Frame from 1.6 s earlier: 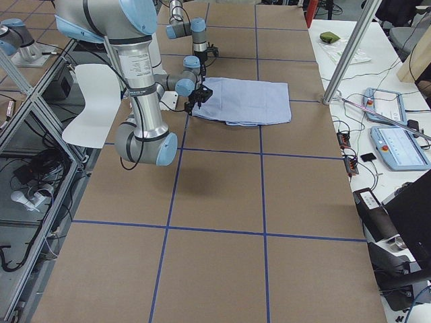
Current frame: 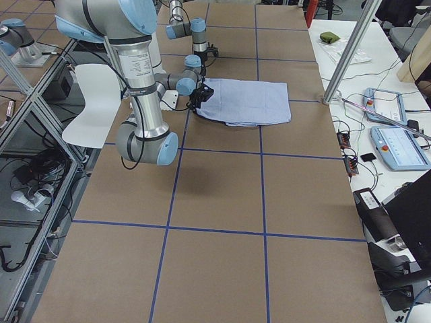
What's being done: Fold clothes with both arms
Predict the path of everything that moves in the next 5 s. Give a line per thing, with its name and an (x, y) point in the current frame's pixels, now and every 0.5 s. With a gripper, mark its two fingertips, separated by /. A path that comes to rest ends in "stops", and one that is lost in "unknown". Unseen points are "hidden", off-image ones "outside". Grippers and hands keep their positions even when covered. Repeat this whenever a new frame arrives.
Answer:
light blue shirt: (243, 102) (244, 102) (243, 102) (242, 101) (236, 97) (231, 95) (230, 96) (229, 96) (232, 97) (235, 98) (237, 98)
robot's left gripper: (204, 82)/(204, 82) (204, 82)/(204, 82) (204, 81)/(204, 81) (201, 78)/(201, 78) (194, 66)/(194, 66) (187, 56)/(187, 56) (189, 53)/(189, 53) (205, 54)/(205, 54) (225, 56)/(225, 56) (237, 62)/(237, 62) (245, 66)/(245, 66)
robot's right gripper: (198, 110)/(195, 113) (198, 111)/(198, 112) (199, 106)/(199, 107) (198, 102)/(198, 102) (192, 90)/(191, 91) (185, 77)/(185, 78) (193, 79)/(193, 80) (207, 79)/(206, 80) (223, 82)/(223, 83) (240, 86)/(239, 87) (247, 86)/(247, 87)

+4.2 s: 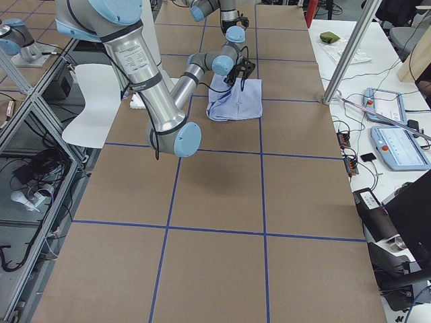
robot's left gripper: (231, 57)/(231, 57) (241, 65)/(241, 65) (248, 68)/(248, 68) (251, 71)/(251, 71) (251, 71)/(251, 71) (251, 71)/(251, 71) (255, 63)/(258, 66) (256, 55)/(261, 59) (259, 51)/(263, 54) stops
robot's right gripper: (232, 85)/(231, 85) (244, 86)/(243, 86) (250, 88)/(249, 89) (251, 92)/(251, 93) (251, 95)/(251, 95) (252, 94)/(250, 96) (256, 88)/(249, 97) (252, 86)/(248, 98) (250, 93)/(250, 104) (257, 99)/(259, 109) (265, 100)/(268, 109)

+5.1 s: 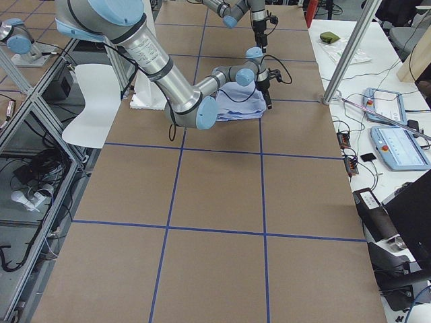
robot's left gripper: (260, 50)/(264, 53) (267, 38)/(270, 42) (269, 16)/(268, 22) outside/(260, 1) outside outside outside outside outside stops
robot's right gripper: (267, 100)/(270, 109) (284, 101)/(288, 111) (292, 126)/(299, 140) (263, 174)/(271, 193) (241, 203)/(246, 226) (237, 214)/(239, 238) stops

